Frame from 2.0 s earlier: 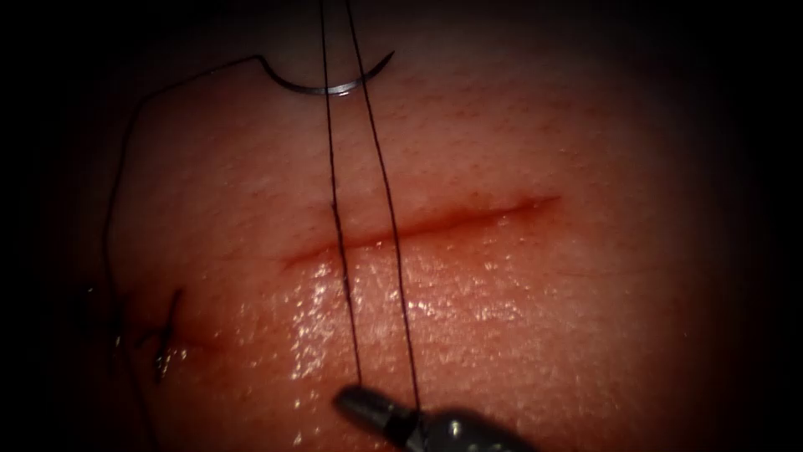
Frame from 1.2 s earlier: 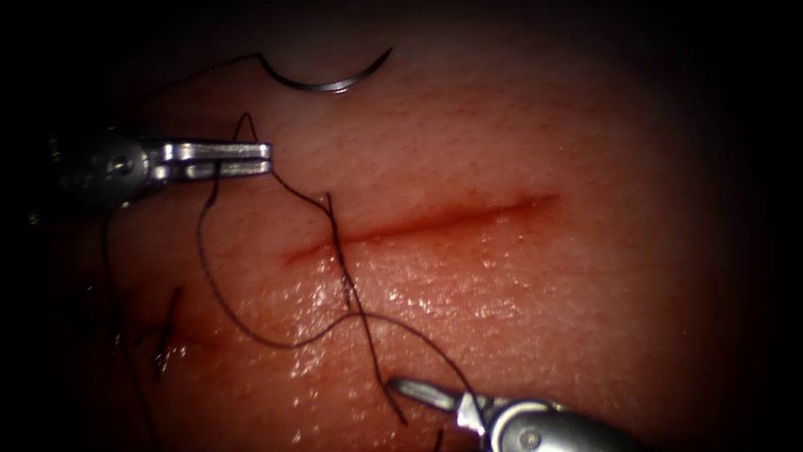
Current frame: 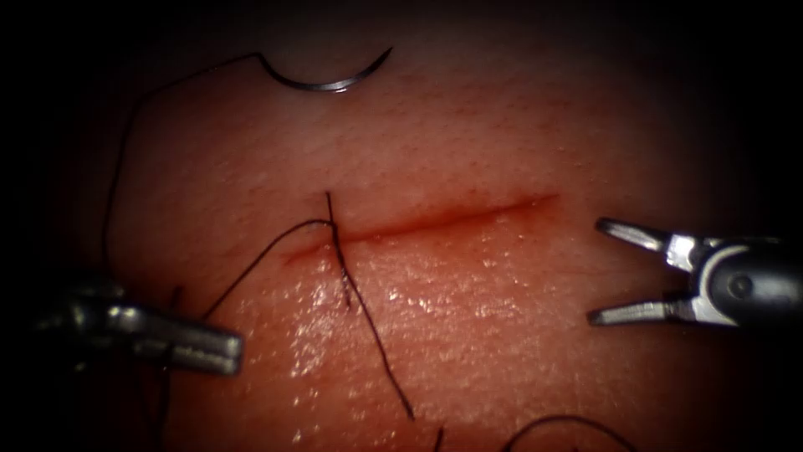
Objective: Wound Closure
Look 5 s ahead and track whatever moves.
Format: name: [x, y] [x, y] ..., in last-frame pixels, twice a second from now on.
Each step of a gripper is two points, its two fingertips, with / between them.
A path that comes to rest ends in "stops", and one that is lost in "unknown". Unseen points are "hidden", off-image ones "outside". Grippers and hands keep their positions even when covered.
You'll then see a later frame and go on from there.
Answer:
long black suture thread: [251, 289] [254, 286] [256, 282] [259, 280] [271, 285] [278, 288] [281, 289] [281, 289] [281, 289] [276, 288] [262, 283]
short black suture tail: [388, 369] [386, 369] [385, 369] [386, 369] [387, 369] [388, 369] [389, 367] [394, 362] [392, 360] [379, 344] [368, 277]
left gripper: [241, 344]/[237, 368] [310, 339]/[307, 362] [358, 345]/[356, 367] [352, 345]/[350, 364] [334, 300]/[332, 316] [348, 294]/[346, 308] [359, 296]/[357, 310] [360, 299]/[357, 314] [366, 313]/[364, 328] [368, 331]/[365, 346] [353, 372]/[349, 388]
right gripper: [598, 225]/[590, 318] [410, 247]/[405, 291] [247, 252]/[247, 267] [227, 231]/[230, 245] [293, 256]/[300, 270] [318, 307]/[327, 320] [335, 348]/[361, 361] [354, 375]/[417, 390] [368, 385]/[432, 398] [372, 375]/[386, 378] [360, 301]/[374, 307]

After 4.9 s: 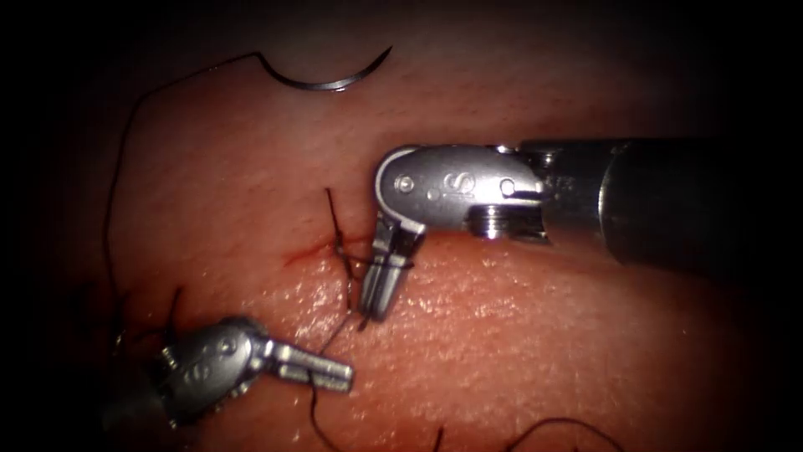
long black suture thread: [263, 284] [254, 277] [245, 271] [232, 264] [232, 264] [232, 265] [236, 269] [244, 275] [253, 279] stops
short black suture tail: [371, 286] [354, 242] [336, 198] [316, 181] [314, 160] [313, 147] [315, 144] [314, 144] [310, 147] [313, 144] [316, 142]
left gripper: [353, 372]/[349, 388] outside outside outside outside outside [303, 424]/[295, 434] [302, 343]/[293, 366] [269, 245]/[258, 264] [248, 238]/[237, 256] [265, 236]/[255, 252]
right gripper: [365, 314]/[379, 319] [341, 252]/[353, 259] [316, 190]/[327, 198] [292, 182]/[302, 191] [295, 139]/[317, 183] [323, 106]/[352, 176] [317, 160]/[338, 211] [233, 269]/[240, 283] [189, 301]/[197, 315] [217, 258]/[220, 272] [244, 253]/[249, 267]

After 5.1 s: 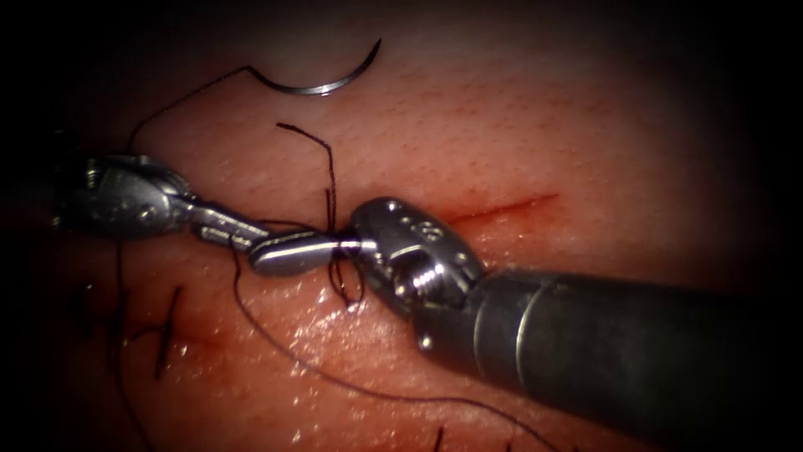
long black suture thread: [256, 274] [258, 276] [259, 275] [261, 269] [263, 264] [263, 264] [263, 261] [258, 249] [252, 231] [250, 217] [256, 218]
short black suture tail: [316, 142] [321, 141] [329, 140] [347, 143] [357, 147] [361, 150] [361, 156] [354, 190] [346, 237] [343, 277] [345, 294]
left gripper: [271, 236]/[261, 251] [314, 282]/[307, 298] [325, 277]/[320, 292] [342, 243]/[337, 259] [358, 216]/[355, 233] [370, 226]/[366, 241] [357, 223]/[353, 237] [314, 165]/[312, 179] [299, 87]/[297, 100] [311, 24]/[310, 36] [336, 19]/[336, 30]
right gripper: [250, 254]/[255, 267] [252, 217]/[255, 231] [281, 191]/[270, 211] [333, 136]/[291, 181] [351, 123]/[305, 167] [359, 115]/[318, 146] [342, 128]/[333, 137] [338, 166]/[330, 176] [335, 225]/[327, 237] [337, 279]/[329, 290] [340, 304]/[333, 315]

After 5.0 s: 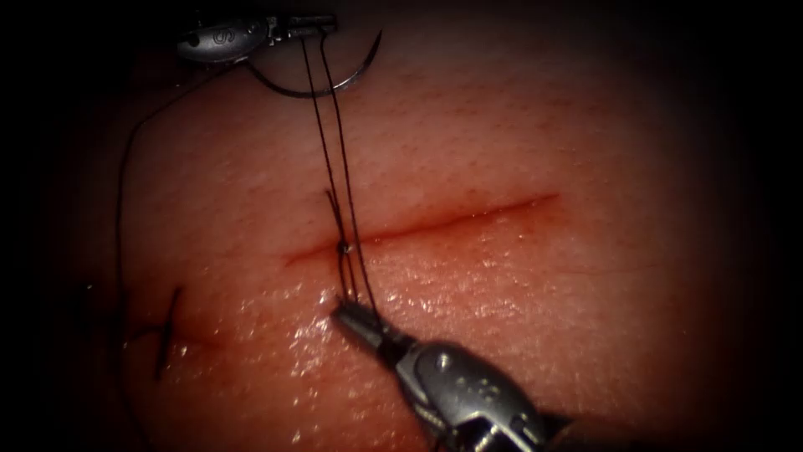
long black suture thread: [256, 218] [248, 223] [233, 246] [225, 259] [218, 265] [212, 267] [205, 269] [197, 271] [191, 280] [195, 289] [208, 291]
short black suture tail: [345, 294] [339, 306] [369, 308] [372, 306] [374, 310] [375, 314] stops
left gripper: [336, 19]/[336, 30] [310, 24]/[311, 35] [247, 70]/[247, 83] [212, 95]/[212, 113] [200, 113]/[200, 132] [202, 124]/[202, 145] [208, 133]/[208, 155] [206, 169]/[205, 193] [291, 266]/[288, 292] [522, 403]/[514, 414] [530, 394]/[528, 399]
right gripper: [340, 304]/[333, 315] [330, 319]/[322, 330] [425, 309]/[386, 388] [441, 227]/[404, 308] [361, 195]/[329, 274] [299, 179]/[271, 255] [267, 167]/[240, 239] [279, 158]/[250, 232] [412, 116]/[378, 198] [589, 59]/[560, 145] [589, 77]/[569, 163]

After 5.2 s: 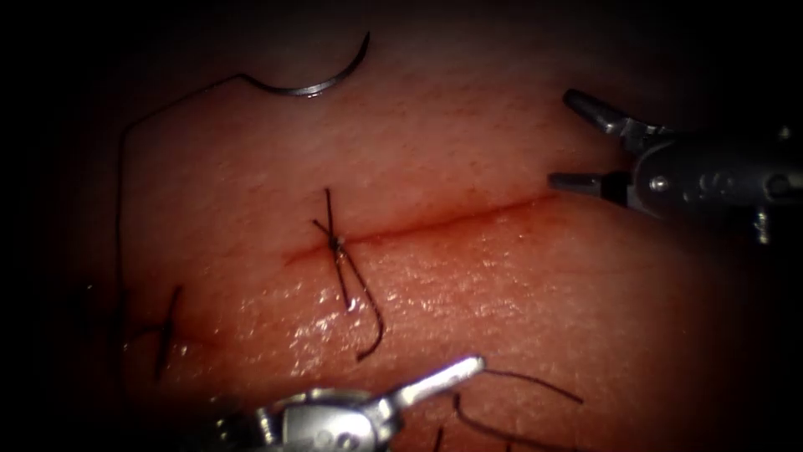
short black suture tail: [375, 318] [375, 318] [375, 318] [375, 318] [375, 318] [375, 317] [375, 316] [372, 314] [347, 307] [317, 302] [316, 300]
left gripper: [481, 362]/[482, 369] [227, 408]/[216, 450] [212, 331]/[203, 428] [263, 294]/[260, 352] [339, 300]/[339, 341] [367, 315]/[367, 367] [373, 328]/[373, 360] [374, 339]/[373, 351] [334, 326]/[333, 340] [305, 309]/[305, 325] [308, 310]/[306, 327]
right gripper: [566, 95]/[550, 182] [512, 82]/[498, 175] [513, 118]/[499, 211] [518, 151]/[506, 243] [511, 175]/[500, 263] [505, 189]/[494, 276] [503, 195]/[492, 281] [492, 205]/[482, 291] [422, 242]/[421, 324] [338, 240]/[339, 316] [288, 225]/[291, 298]

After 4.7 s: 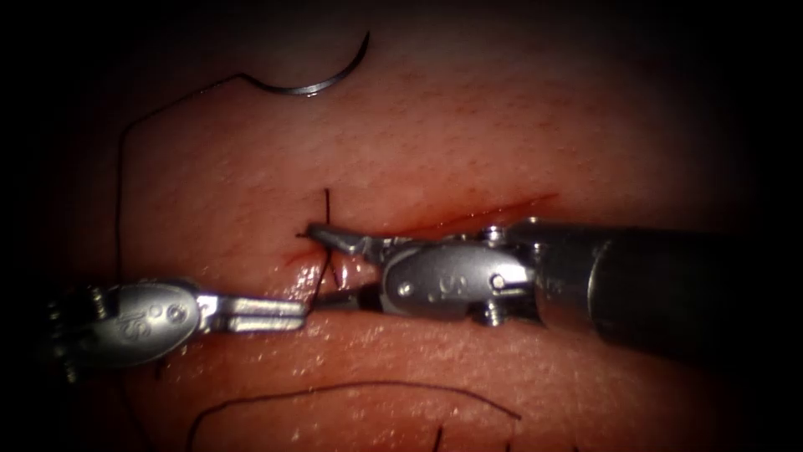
short black suture tail: [315, 301] [316, 299] [319, 305] [310, 319] [228, 316] [222, 306] [233, 291] [243, 274] [252, 257] stops
left gripper: [305, 308]/[304, 324] [310, 313]/[309, 329] [314, 320]/[313, 335] [299, 336]/[298, 352] [212, 332]/[212, 347] [211, 315]/[211, 330] [218, 263]/[228, 302] [221, 202]/[244, 272] [225, 141]/[260, 242] [312, 80]/[350, 136] [365, 44]/[404, 73]
right gripper: [307, 230]/[309, 304] [271, 221]/[276, 294] [257, 248]/[259, 282] [247, 253]/[249, 285] [389, 218]/[387, 291] [488, 204]/[482, 282] [505, 201]/[498, 279] [507, 201]/[500, 278] [509, 200]/[502, 277] [543, 183]/[532, 266] [563, 173]/[551, 259]

